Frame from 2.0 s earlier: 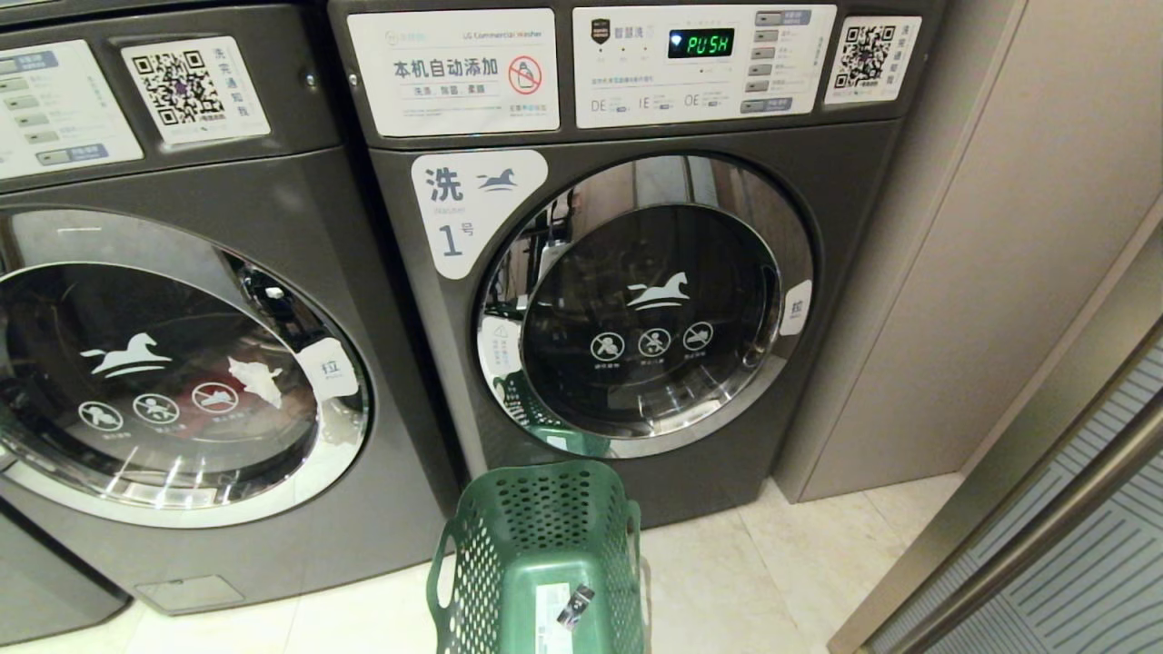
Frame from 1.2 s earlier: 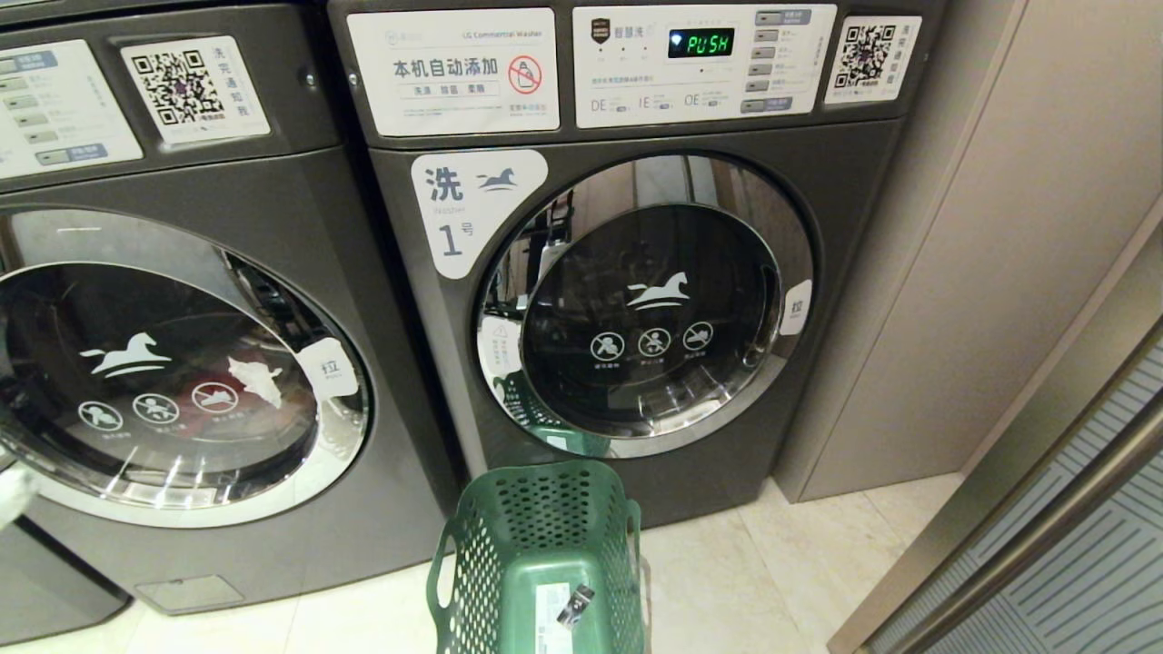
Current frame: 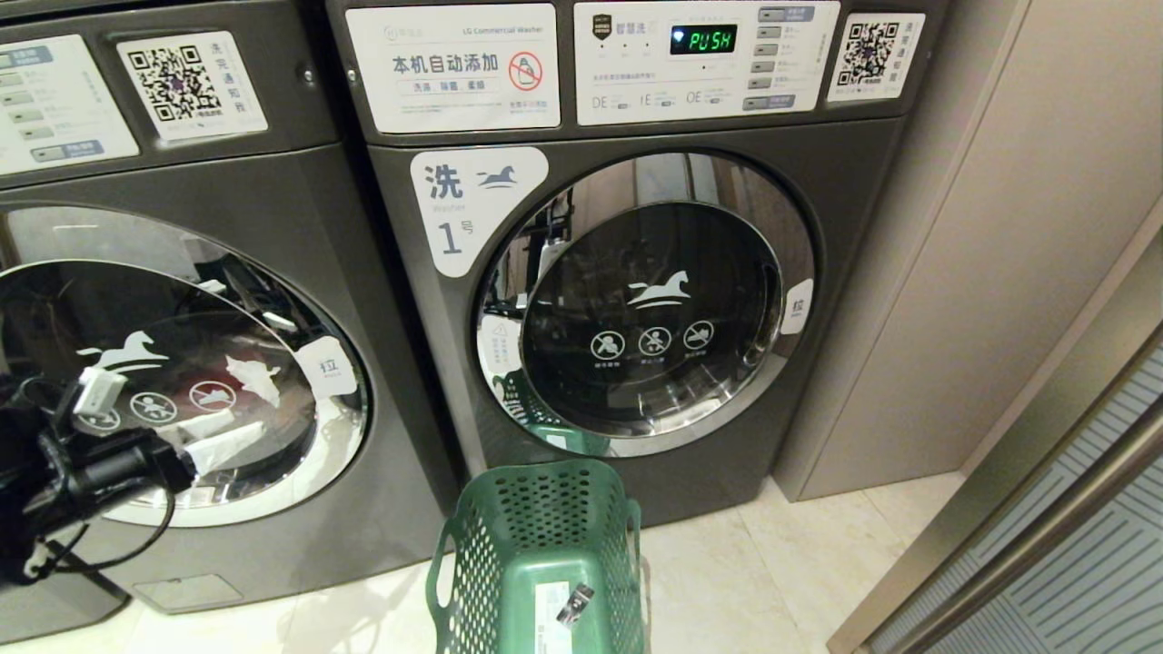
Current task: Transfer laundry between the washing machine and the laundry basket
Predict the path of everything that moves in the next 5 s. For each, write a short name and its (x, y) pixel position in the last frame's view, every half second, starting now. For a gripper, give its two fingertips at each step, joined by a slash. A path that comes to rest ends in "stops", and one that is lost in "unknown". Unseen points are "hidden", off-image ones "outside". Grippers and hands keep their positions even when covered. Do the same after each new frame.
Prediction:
robot's left gripper: (236, 422)/(268, 437) (277, 389)/(314, 410) (302, 387)/(343, 405) (318, 374)/(357, 393) (334, 373)/(366, 393) (344, 380)/(369, 406) (318, 409)/(335, 439) (290, 413)/(313, 439) (279, 387)/(307, 414) (310, 368)/(340, 393) (330, 375)/(358, 400)

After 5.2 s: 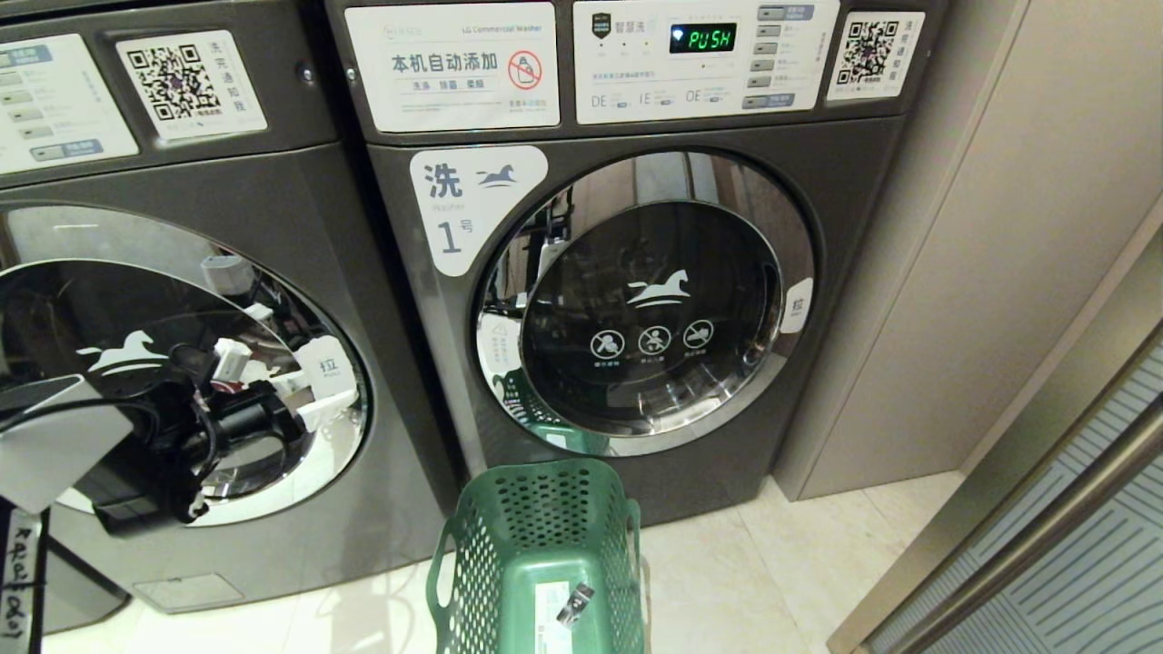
round glass washing machine door: (160, 371) (160, 371) (158, 371) (154, 375) (145, 383) (125, 423) (89, 490) (46, 538) (22, 554) (19, 558) (13, 569)
robot's left gripper: (333, 377)/(359, 403) (362, 378)/(374, 418) (368, 393)/(372, 440) (326, 396)/(335, 441) (173, 397)/(198, 436) outside outside outside outside outside outside

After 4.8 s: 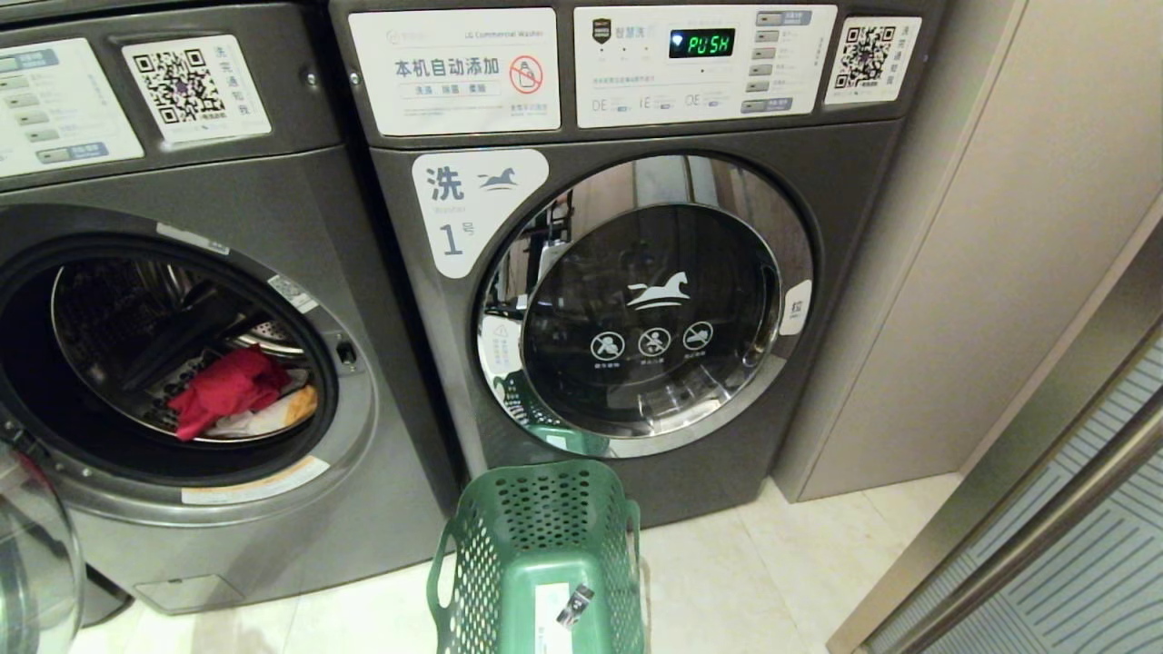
robot's left gripper: outside outside outside outside outside outside outside (102, 626)/(107, 626) outside outside outside

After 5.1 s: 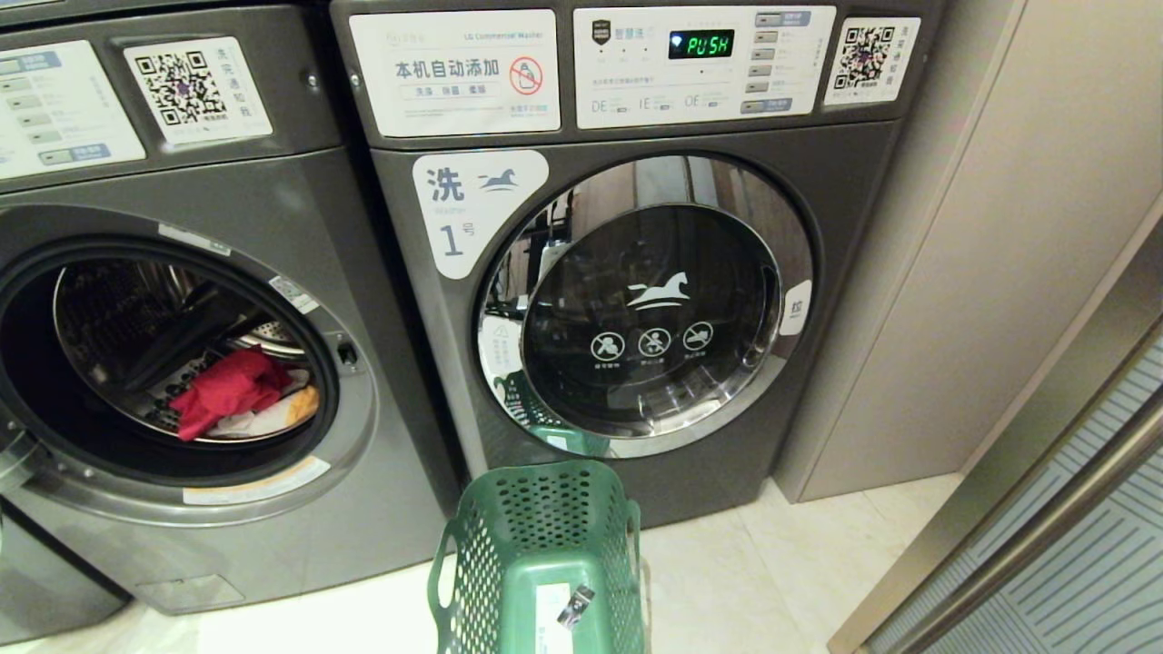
round glass washing machine door: hidden hidden hidden hidden (19, 538) (38, 534) (65, 524) (91, 516) (107, 506) (142, 469) (154, 460)

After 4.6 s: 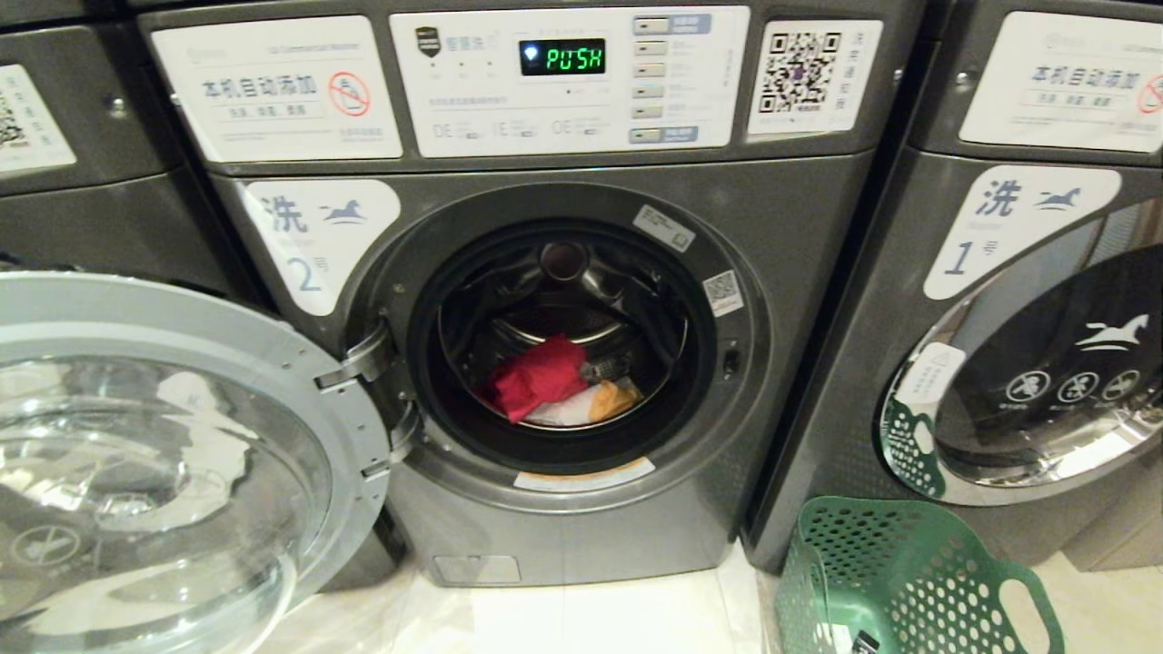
round glass washing machine door: (149, 461) (156, 460) (163, 458) (154, 448) (143, 441) (135, 441) stops
robot's right gripper: outside outside outside outside outside outside outside (1081, 494)/(1083, 489) (856, 603)/(856, 597) outside (671, 641)/(708, 557)

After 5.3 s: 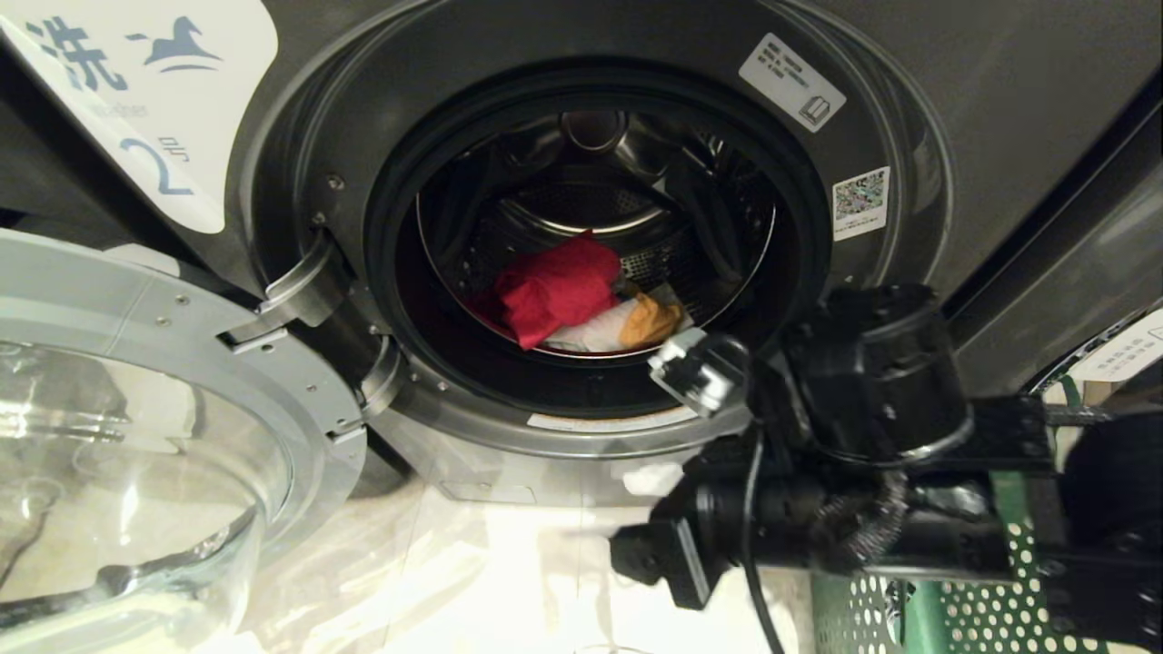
robot's right gripper: (564, 534)/(631, 477) (532, 423)/(613, 408) (548, 350)/(625, 353) (551, 326)/(623, 333) (565, 286)/(637, 295) (561, 283)/(631, 294) (556, 304)/(624, 309) (551, 309)/(619, 313) (550, 313)/(618, 317) (556, 319)/(612, 322) (584, 322)/(587, 322)

